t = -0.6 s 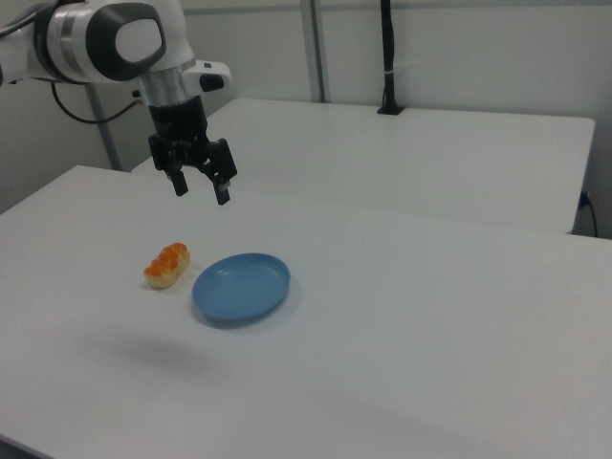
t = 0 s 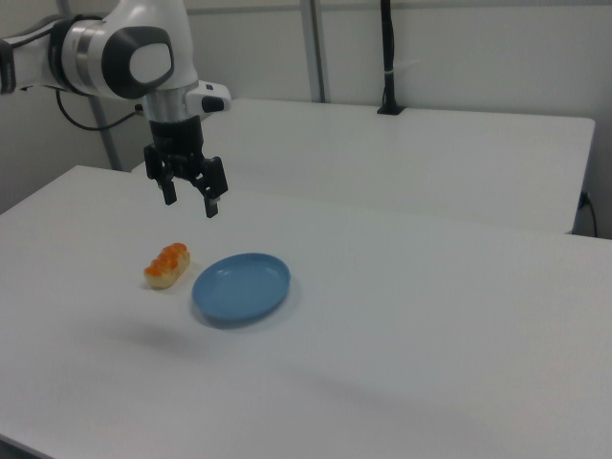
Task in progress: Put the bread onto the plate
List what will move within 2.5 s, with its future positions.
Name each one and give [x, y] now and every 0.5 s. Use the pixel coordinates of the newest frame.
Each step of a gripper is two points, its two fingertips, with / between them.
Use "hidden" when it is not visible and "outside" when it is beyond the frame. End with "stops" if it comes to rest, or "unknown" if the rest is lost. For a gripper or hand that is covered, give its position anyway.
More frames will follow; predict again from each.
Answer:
bread roll: [167, 266] [167, 266] [167, 265] [166, 260] [188, 264] [235, 279]
gripper: [211, 215]/[174, 204] [195, 228]/[159, 220] [176, 262]/[143, 255] [172, 273]/[150, 269] [189, 255]/[177, 253] [248, 281]/[233, 280]

